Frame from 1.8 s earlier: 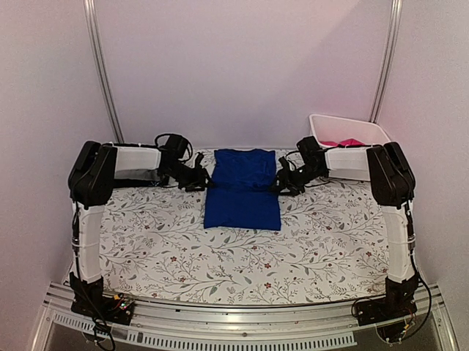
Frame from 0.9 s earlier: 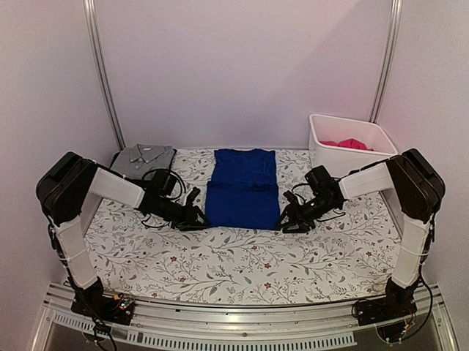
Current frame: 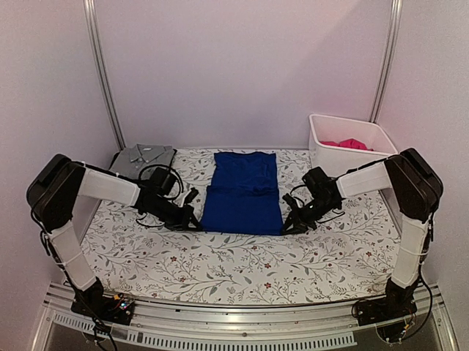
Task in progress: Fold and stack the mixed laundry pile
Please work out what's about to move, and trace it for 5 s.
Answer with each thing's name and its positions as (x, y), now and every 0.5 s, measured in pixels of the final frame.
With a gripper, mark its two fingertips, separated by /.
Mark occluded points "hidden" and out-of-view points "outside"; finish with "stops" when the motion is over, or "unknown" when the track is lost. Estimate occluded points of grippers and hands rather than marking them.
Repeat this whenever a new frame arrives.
blue printed T-shirt: (243, 193) (244, 211) (245, 216) stops
robot's left gripper: (201, 229)/(201, 229) (199, 255)/(199, 255) (196, 262)/(200, 262) (203, 222)/(213, 222) (221, 216)/(228, 214) (217, 211)/(223, 207) (210, 203)/(221, 197) (189, 213)/(201, 209) (186, 263)/(196, 260) (198, 264)/(203, 263) (202, 266)/(205, 266)
robot's right gripper: (282, 233)/(282, 233) (284, 258)/(285, 258) (286, 264)/(291, 266) (270, 214)/(277, 217) (258, 221)/(262, 224) (260, 212)/(264, 215) (261, 205)/(266, 210) (272, 200)/(278, 206) (286, 258)/(294, 261) (284, 263)/(291, 265) (285, 269)/(287, 269)

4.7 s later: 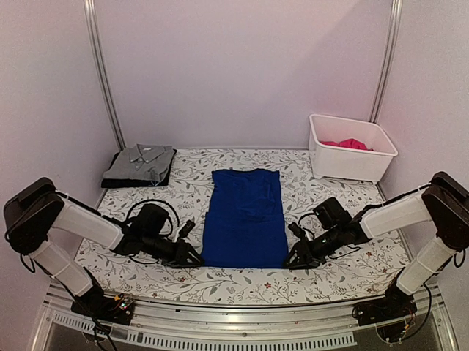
blue printed T-shirt: (245, 218) (245, 221) (245, 224) (245, 217) (245, 213) (245, 217) (245, 239) stops
robot's left gripper: (199, 265)/(204, 264) (204, 268)/(204, 268) (202, 271)/(202, 271) (204, 231)/(204, 231) (214, 203)/(214, 203) (214, 221)/(214, 221) (197, 239)/(204, 235) (198, 225)/(207, 224) (204, 229)/(211, 229) (209, 235)/(214, 235) (213, 232)/(213, 232)
robot's right gripper: (283, 266)/(289, 268) (287, 271)/(287, 271) (293, 270)/(293, 270) (289, 224)/(289, 224) (281, 191)/(281, 191) (278, 218)/(278, 218) (289, 239)/(289, 239) (290, 225)/(299, 228) (286, 229)/(293, 229) (283, 233)/(289, 232) (285, 231)/(285, 231)

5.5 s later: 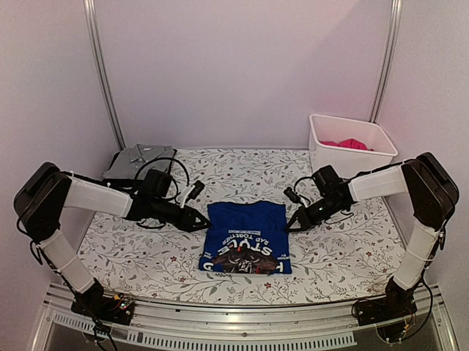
blue printed T-shirt: (245, 239) (245, 239) (245, 239) (245, 239) (243, 237) (243, 237) (243, 237) (243, 237) (242, 233) (243, 225) (244, 222)
robot's left gripper: (205, 222)/(210, 225) (208, 226)/(212, 232) (211, 232)/(214, 236) (212, 227)/(212, 227) (205, 220)/(205, 220) (207, 224)/(207, 224) (208, 224)/(208, 224) (206, 223)/(206, 223) (202, 210)/(202, 210) (208, 195)/(208, 195) (211, 197)/(211, 197)
robot's right gripper: (286, 230)/(286, 230) (286, 231)/(286, 231) (286, 232)/(286, 232) (286, 229)/(286, 229) (284, 216)/(287, 215) (279, 227)/(284, 226) (279, 234)/(283, 233) (284, 232)/(284, 232) (285, 214)/(285, 214) (285, 194)/(285, 194) (284, 197)/(284, 197)

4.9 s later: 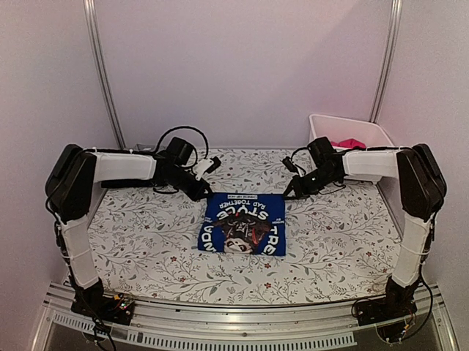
robot's left gripper: (211, 195)/(211, 195) (212, 193)/(212, 193) (211, 198)/(211, 198) (195, 184)/(212, 191) (180, 119)/(201, 123) (227, 188)/(239, 180) (226, 195)/(236, 183) (232, 194)/(240, 186) (230, 237)/(240, 226) (216, 201)/(231, 197) (269, 205)/(278, 221)
robot's right gripper: (284, 198)/(284, 198) (283, 192)/(283, 192) (278, 195)/(279, 195) (274, 188)/(285, 188) (278, 119)/(293, 122) (257, 176)/(264, 190) (257, 186)/(263, 202) (262, 184)/(266, 201) (261, 218)/(265, 235) (280, 210)/(285, 227) (296, 194)/(303, 210)

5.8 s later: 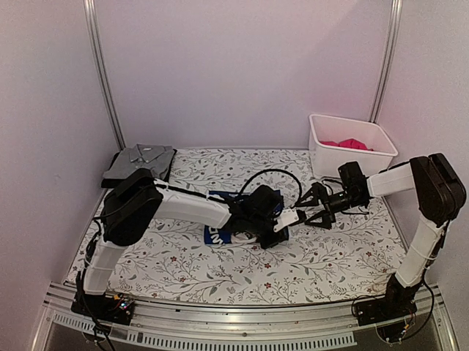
blue printed T-shirt: (245, 216) (246, 217) (247, 218) (246, 219) (253, 224) (295, 224) (328, 207) (341, 192) (279, 210) (259, 219) (248, 224)
robot's left gripper: (284, 236)/(284, 236) (285, 228)/(285, 228) (285, 229)/(285, 229) (283, 229)/(284, 232) (260, 197)/(276, 221) (239, 198)/(258, 219) (227, 197)/(247, 216) (207, 200)/(228, 218) (183, 200)/(205, 213) (180, 202)/(201, 210) (227, 214)/(241, 220)
robot's right gripper: (296, 205)/(305, 223) (281, 212)/(291, 233) (272, 209)/(276, 223) (271, 212)/(271, 212) (276, 215)/(276, 215) (312, 211)/(312, 211) (360, 177)/(361, 177) (331, 167)/(332, 167) (252, 223)/(252, 223) (223, 193)/(236, 199) (262, 204)/(275, 208)

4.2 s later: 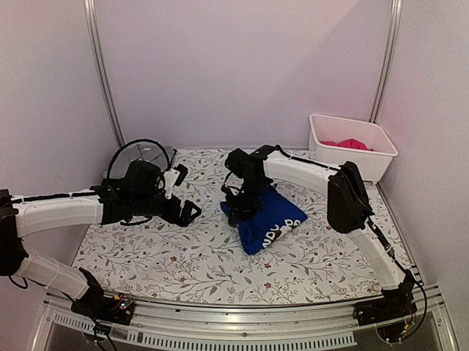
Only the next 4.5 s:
blue printed T-shirt: (264, 219) (257, 219) (244, 226) (232, 233) (233, 233) (234, 230) (234, 227) stops
robot's left gripper: (178, 201)/(200, 211) (195, 200)/(215, 207) (221, 223)/(236, 227) (200, 207)/(216, 208) (199, 214)/(214, 216) (202, 225)/(217, 228) (202, 223)/(217, 226) (200, 216)/(216, 222) (259, 220)/(268, 235) (265, 241)/(270, 255)
robot's right gripper: (230, 225)/(237, 224) (255, 165)/(266, 173) (263, 219)/(275, 222) (262, 220)/(273, 224) (279, 216)/(285, 218) (272, 208)/(272, 208) (274, 210)/(274, 211) (274, 190)/(281, 194) (272, 199)/(278, 203) (271, 202)/(273, 204)

